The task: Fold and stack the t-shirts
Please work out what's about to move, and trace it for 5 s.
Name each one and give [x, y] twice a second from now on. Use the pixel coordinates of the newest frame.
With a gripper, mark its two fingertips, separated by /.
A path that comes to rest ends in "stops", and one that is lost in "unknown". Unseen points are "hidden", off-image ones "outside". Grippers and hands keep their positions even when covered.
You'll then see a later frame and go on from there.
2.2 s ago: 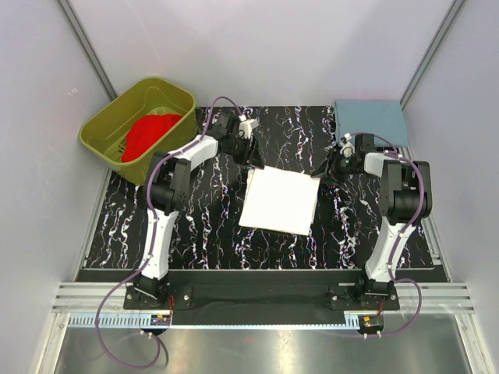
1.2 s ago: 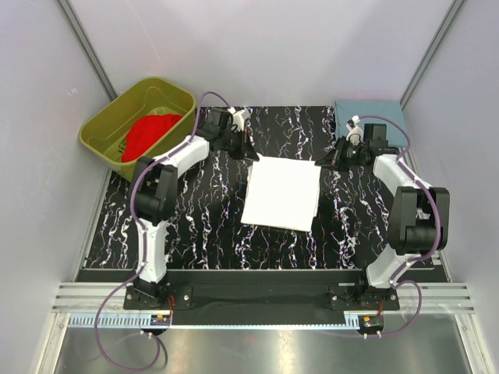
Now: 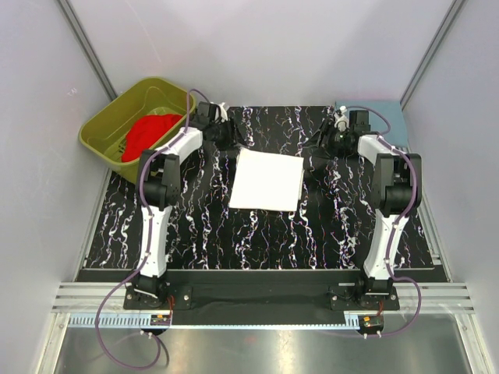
robot's left gripper: [237, 148]/[246, 145] [239, 152]/[246, 150] [243, 154]/[243, 154] [243, 153]/[243, 153] [243, 153]/[243, 153] [232, 149]/[241, 144] [240, 140]/[250, 137] [243, 162]/[252, 159] [235, 149]/[246, 145] [223, 200]/[235, 196] [227, 204]/[239, 200]
robot's right gripper: [303, 147]/[311, 154] [298, 172]/[308, 179] [289, 179]/[291, 180] [282, 203]/[283, 205] [277, 201]/[279, 202] [280, 194]/[286, 197] [291, 168]/[307, 175] [291, 171]/[307, 178] [296, 168]/[312, 176] [298, 162]/[316, 170] [294, 158]/[311, 165]

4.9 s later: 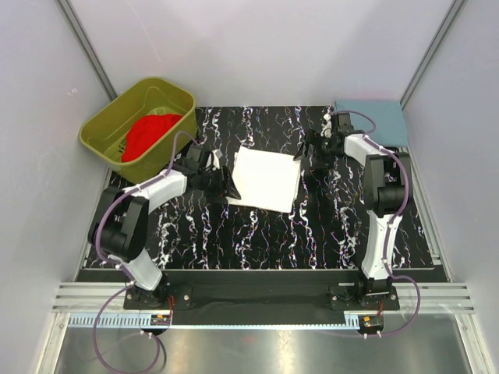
folded white t-shirt: [264, 180] [264, 180] [264, 180] [262, 180] [262, 180] [264, 179] [271, 177] [296, 167] [319, 145] [342, 134] [364, 118]
robot's left gripper: [228, 201]/[240, 197] [224, 199]/[236, 194] [223, 198]/[236, 194] [222, 195]/[235, 190] [221, 195]/[234, 190] [214, 188]/[229, 184] [209, 177]/[225, 175] [213, 178]/[228, 176] [221, 183]/[235, 182] stops
robot's right gripper: [295, 160]/[312, 167] [291, 154]/[308, 161] [284, 155]/[301, 163] [278, 158]/[290, 169] [284, 166]/[289, 170] [291, 166]/[291, 166] [289, 166]/[289, 166] [314, 150]/[314, 150] [333, 123]/[333, 123] [355, 112]/[355, 112] [376, 95]/[376, 95]

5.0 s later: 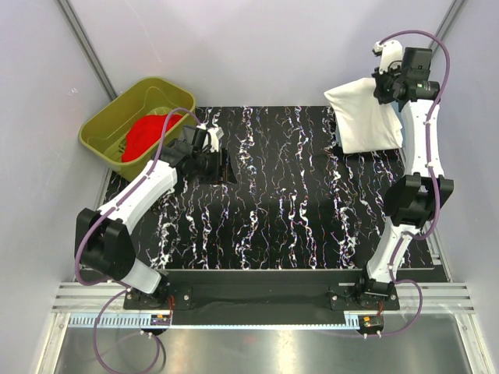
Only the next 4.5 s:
folded white t-shirt: [366, 117] [369, 116] [372, 119] [375, 118] [375, 119] [374, 123] stops
robot's left gripper: [222, 183]/[236, 182] [222, 182]/[236, 181] [221, 182]/[234, 181] [220, 182]/[234, 180] [221, 182]/[235, 181] [222, 182]/[235, 181] [224, 166]/[237, 165] [212, 144]/[233, 144] [207, 165]/[226, 167] [205, 168]/[224, 172]
robot's right gripper: [378, 93]/[378, 93] [383, 89]/[383, 89] [389, 99]/[389, 99] [393, 95]/[393, 95] [394, 102]/[395, 102] [392, 93]/[410, 98] [361, 88]/[381, 96] [347, 129]/[365, 142] [344, 157]/[362, 171] [345, 156]/[362, 170]

